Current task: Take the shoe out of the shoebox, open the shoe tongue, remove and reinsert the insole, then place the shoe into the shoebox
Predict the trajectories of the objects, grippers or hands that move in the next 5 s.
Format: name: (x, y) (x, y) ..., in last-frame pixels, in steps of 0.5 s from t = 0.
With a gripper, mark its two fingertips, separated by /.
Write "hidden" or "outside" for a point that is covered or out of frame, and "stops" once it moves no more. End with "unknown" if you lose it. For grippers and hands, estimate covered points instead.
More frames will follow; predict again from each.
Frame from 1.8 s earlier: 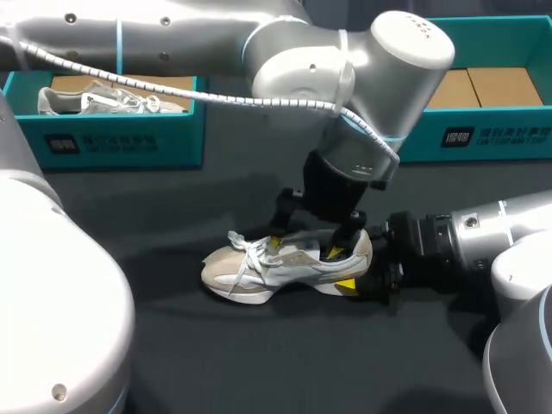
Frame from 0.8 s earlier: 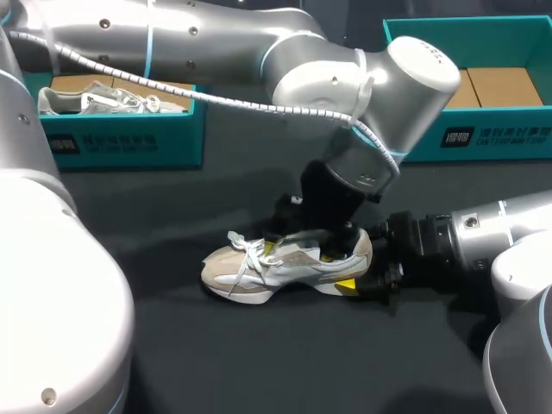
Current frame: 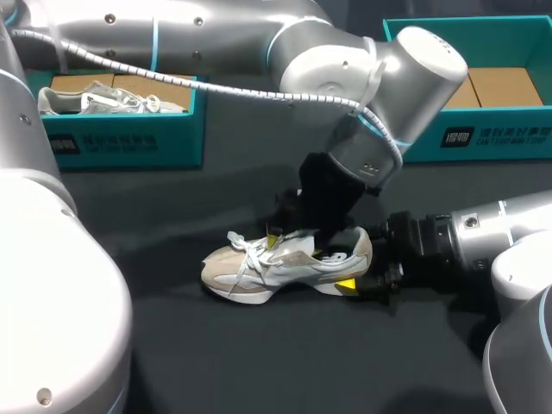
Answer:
robot's left gripper: (270, 247)/(302, 255) (282, 244)/(299, 250) (290, 246)/(291, 247) (267, 240)/(269, 240) (234, 249)/(236, 250) (216, 259)/(218, 259) (192, 263)/(213, 266) (210, 242)/(234, 245) (247, 211)/(272, 218) (298, 200)/(302, 203) (308, 210)/(308, 210)

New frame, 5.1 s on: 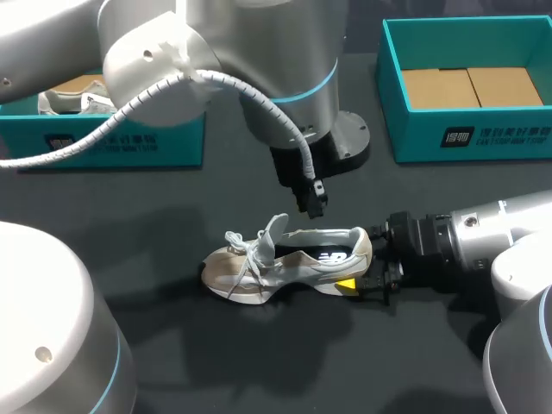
robot's left gripper: (309, 211)/(309, 211) (310, 225)/(310, 225) (314, 233)/(315, 233) (317, 241)/(317, 242) (327, 253)/(328, 253) (314, 261)/(314, 261) (301, 272)/(301, 272) (300, 270)/(299, 280) (308, 268)/(309, 285) (306, 266)/(307, 274) (307, 265)/(307, 267)

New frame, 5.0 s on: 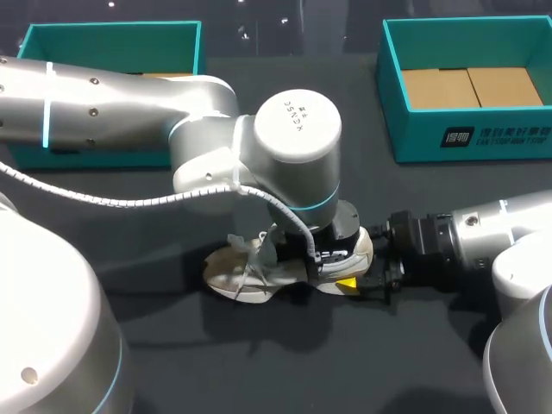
blue and black insole: (294, 261) (292, 258) (290, 254) (290, 251) (294, 250) (298, 250) (301, 249) (303, 248) (307, 246) (311, 243) (311, 242)
robot's left gripper: (307, 265)/(307, 267) (299, 258)/(299, 260) (290, 256)/(290, 257) (291, 246)/(291, 247) (309, 239)/(309, 240) (317, 228)/(321, 245) (325, 233)/(330, 251) (330, 237)/(334, 251) (337, 235)/(338, 237) (343, 223)/(348, 236) (342, 231)/(346, 239)

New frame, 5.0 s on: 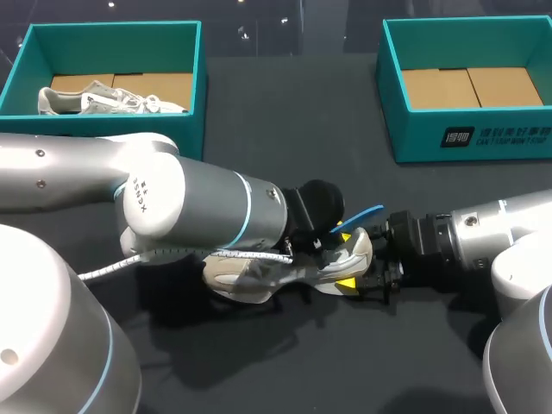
blue and black insole: (311, 242) (321, 236) (344, 223) (371, 198) (357, 181) (341, 158) (311, 143) (294, 139) (286, 146) (281, 157) (280, 162)
robot's left gripper: (342, 231)/(346, 239) (352, 226)/(354, 228) (373, 221)/(374, 223) (406, 194)/(407, 196) (389, 189)/(390, 191) (376, 133)/(377, 133) (337, 122)/(337, 123) (317, 111)/(318, 112) (295, 121)/(295, 121) (291, 126)/(291, 127) (292, 133)/(292, 134)

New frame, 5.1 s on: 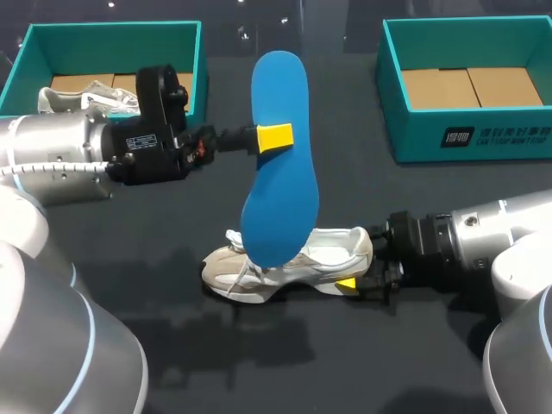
robot's right gripper: (337, 286)/(337, 251) (341, 292)/(342, 253) (349, 294)/(354, 257) (355, 291)/(362, 254) (353, 288)/(363, 252) (352, 285)/(364, 247) (345, 281)/(356, 241) (340, 270)/(349, 229) (325, 253)/(331, 213) (314, 255)/(320, 217) (308, 251)/(311, 231)

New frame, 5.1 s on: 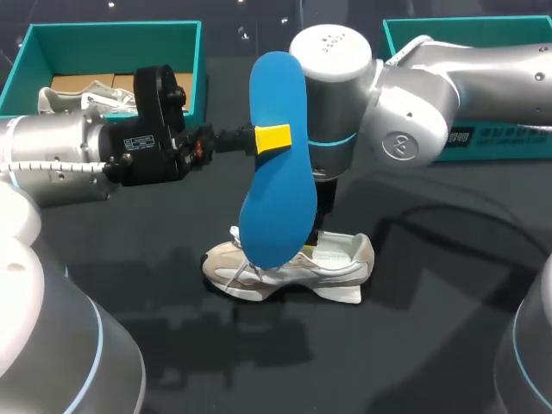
white and beige sneaker: (289, 266) (287, 257) (286, 248) (288, 244) (291, 236) (292, 237) (292, 240) stops
robot's right gripper: (308, 250)/(310, 235) (308, 249)/(308, 248) (309, 239)/(310, 237) (312, 241)/(313, 240) (311, 238)/(313, 238) (313, 246)/(315, 246) (315, 252)/(317, 252) (315, 254)/(316, 254) (313, 257)/(315, 257) (297, 252)/(329, 254) (307, 236)/(349, 241)

